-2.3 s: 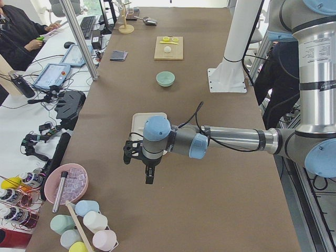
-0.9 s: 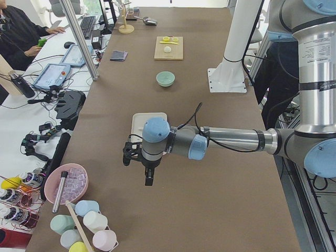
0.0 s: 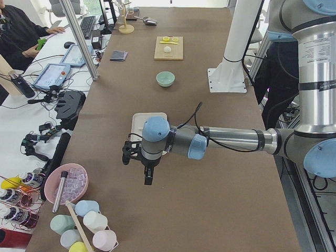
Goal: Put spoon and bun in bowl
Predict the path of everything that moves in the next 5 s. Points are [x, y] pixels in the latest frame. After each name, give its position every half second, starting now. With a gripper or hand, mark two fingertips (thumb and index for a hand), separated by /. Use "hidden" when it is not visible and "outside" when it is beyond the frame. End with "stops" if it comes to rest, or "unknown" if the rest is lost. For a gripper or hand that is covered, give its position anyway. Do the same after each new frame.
left gripper: [148, 184]/[148, 182] [148, 184]/[148, 181] [143, 173]/[143, 170] [137, 161]/[137, 158] [133, 142]/[134, 139] [133, 130]/[134, 127] [139, 129]/[139, 127] [140, 132]/[141, 130] [141, 133]/[142, 130] [143, 133]/[143, 129] [144, 133]/[144, 128]
right gripper: [171, 3]/[171, 2] [171, 3]/[171, 2] [170, 3]/[170, 2] [170, 4]/[170, 2] [168, 5]/[168, 3] [167, 6]/[167, 5] [165, 8]/[165, 6] [161, 12]/[161, 11] [159, 14]/[159, 13] stops
standing person's hand: outside outside outside [274, 96]/[278, 101] [279, 104]/[283, 109] [282, 109]/[286, 113] [280, 105]/[284, 110] [280, 103]/[285, 107] [283, 95]/[287, 99] [286, 84]/[290, 88] [290, 74]/[293, 77]

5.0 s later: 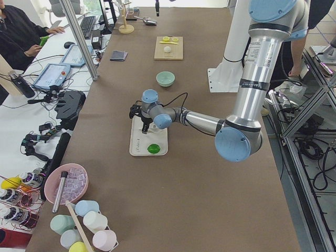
white spoon: [151, 130] [151, 121] [150, 112] [148, 97] [148, 84] [150, 80] [152, 77] [155, 76] [159, 75] [160, 79] [160, 79]
left gripper: [144, 133]/[144, 129] [144, 124]/[144, 120] [144, 114]/[144, 111] [144, 98]/[144, 96] [144, 86]/[144, 84] [146, 82]/[146, 80] [149, 79]/[149, 77] [153, 78]/[153, 76] [157, 77]/[157, 75] [158, 79]/[158, 76] [147, 86]/[148, 84]
right gripper: [158, 16]/[158, 15] [157, 19]/[157, 17] [156, 21]/[156, 20] [157, 32]/[157, 30] [161, 43]/[161, 41] [166, 49]/[166, 46] [167, 51]/[167, 48] [166, 49]/[166, 47] [164, 46]/[164, 44] [162, 47]/[162, 45] [161, 51]/[161, 48]
standing person's hand: [289, 75]/[293, 78] [298, 59]/[302, 61] [307, 44]/[312, 44] [310, 40]/[314, 41] [309, 41]/[313, 46] stops

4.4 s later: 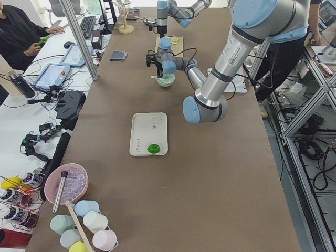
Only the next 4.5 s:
left gripper: [160, 78]/[160, 76] [149, 85]/[149, 83] [141, 92]/[141, 90] [135, 99]/[135, 97] [133, 103]/[134, 101] [134, 108]/[134, 105] [134, 112]/[134, 109] [137, 130]/[138, 127] [142, 152]/[142, 149] [146, 173]/[146, 170]
right gripper: [162, 46]/[162, 44] [161, 50]/[161, 48] [163, 57]/[163, 55] [167, 65]/[167, 63] [165, 62]/[165, 60] [162, 56]/[162, 53] [159, 49]/[159, 47] [161, 37]/[161, 35] [166, 24]/[166, 22] [170, 11]/[170, 10]

